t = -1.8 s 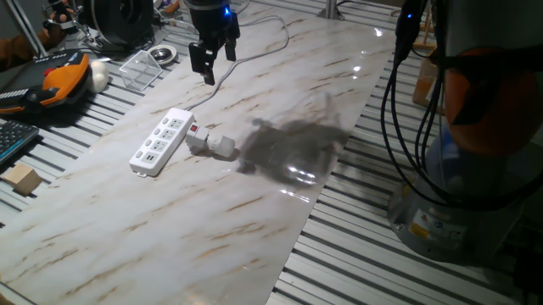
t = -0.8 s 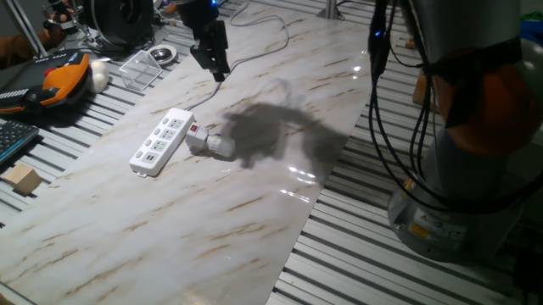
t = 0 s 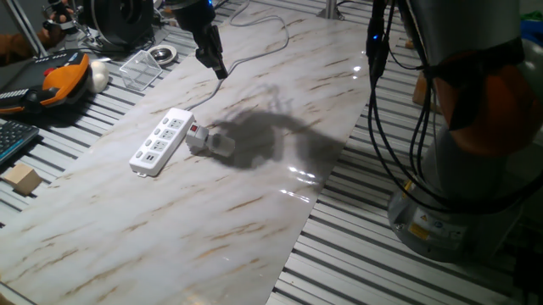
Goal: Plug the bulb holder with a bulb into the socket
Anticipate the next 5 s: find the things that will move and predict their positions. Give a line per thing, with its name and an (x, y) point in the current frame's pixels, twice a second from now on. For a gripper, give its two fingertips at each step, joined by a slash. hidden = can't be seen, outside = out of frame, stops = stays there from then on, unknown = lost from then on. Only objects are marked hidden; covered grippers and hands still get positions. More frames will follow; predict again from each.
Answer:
gripper: (222, 75)/(222, 75) (222, 76)/(222, 76) (222, 76)/(222, 76) (220, 79)/(221, 77) (199, 103)/(205, 90) (188, 116)/(194, 103) (184, 133)/(194, 114) (188, 138)/(197, 119) (191, 137)/(198, 123) (193, 138)/(199, 127) (189, 134)/(195, 122)

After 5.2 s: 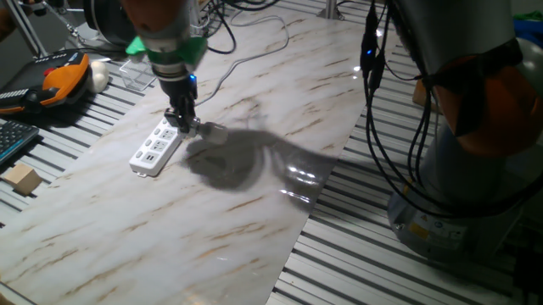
white bulb holder with bulb: (203, 130) (198, 127) (194, 125) (194, 125) (192, 124) (187, 121) (181, 120) (178, 120) (179, 124) stops
gripper: (184, 129)/(190, 118) (177, 125)/(184, 114) (174, 122)/(182, 111) (174, 122)/(182, 111) (174, 122)/(182, 112) (170, 120)/(178, 110) (163, 117)/(171, 107) (158, 118)/(167, 107) (159, 121)/(168, 110) (160, 123)/(169, 112) (161, 124)/(170, 113)

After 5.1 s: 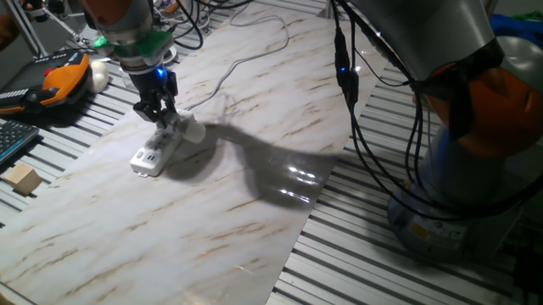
gripper: (161, 125)/(170, 114) (161, 128)/(170, 117) (160, 130)/(169, 119) (160, 130)/(169, 119) (161, 131)/(169, 120) (161, 131)/(169, 120) (159, 131)/(170, 119) (156, 126)/(171, 110) (163, 110)/(169, 103) (168, 99)/(168, 99) (168, 99)/(168, 99)

